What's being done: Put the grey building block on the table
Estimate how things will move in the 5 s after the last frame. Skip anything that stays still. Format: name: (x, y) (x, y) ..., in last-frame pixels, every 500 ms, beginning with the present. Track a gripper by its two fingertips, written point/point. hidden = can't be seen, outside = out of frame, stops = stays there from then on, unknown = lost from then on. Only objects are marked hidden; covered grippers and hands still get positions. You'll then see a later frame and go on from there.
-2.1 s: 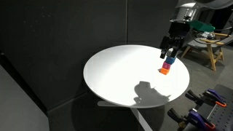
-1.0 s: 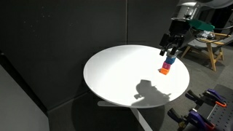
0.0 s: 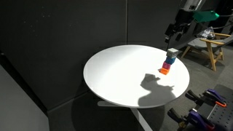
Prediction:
gripper: (177, 41)/(167, 43) (181, 36)/(171, 37) (184, 33)/(174, 34) (182, 35)/(172, 35) (181, 38)/(171, 39) (181, 41)/(172, 42) (181, 41)/(172, 42) (181, 43)/(171, 44) (179, 46)/(170, 48) (179, 47)/(170, 49) (178, 49)/(170, 51)

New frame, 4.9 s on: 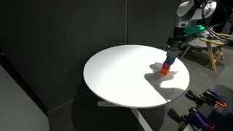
grey building block: (172, 53) (172, 53) (172, 53) (172, 53) (173, 52) (173, 48) (169, 50) (166, 55) (164, 61) (164, 65) (165, 66)
gripper: (179, 48)/(170, 50) (178, 50)/(170, 53) (177, 51)/(168, 53) (173, 53)/(168, 55) (173, 52)/(169, 53) (175, 49)/(170, 50) (170, 50)/(166, 52) (167, 55)/(163, 57) (165, 61)/(162, 63) (164, 64)/(162, 67) (165, 65)/(162, 68)

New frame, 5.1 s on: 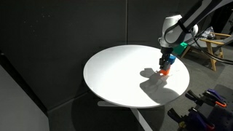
grey building block: (165, 66) (161, 75) (161, 76) stops
gripper: (165, 65)/(162, 68) (166, 64)/(162, 68) (166, 64)/(162, 68) (166, 63)/(161, 68) (166, 63)/(161, 67) (166, 60)/(160, 64) (170, 56)/(163, 60) (177, 53)/(168, 57) (181, 50)/(172, 54) (181, 48)/(173, 52) (185, 46)/(177, 49)

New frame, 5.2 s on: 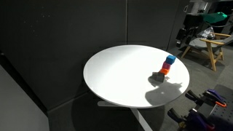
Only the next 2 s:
gripper: (187, 44)/(179, 47) (190, 43)/(180, 46) (191, 42)/(181, 44) stops

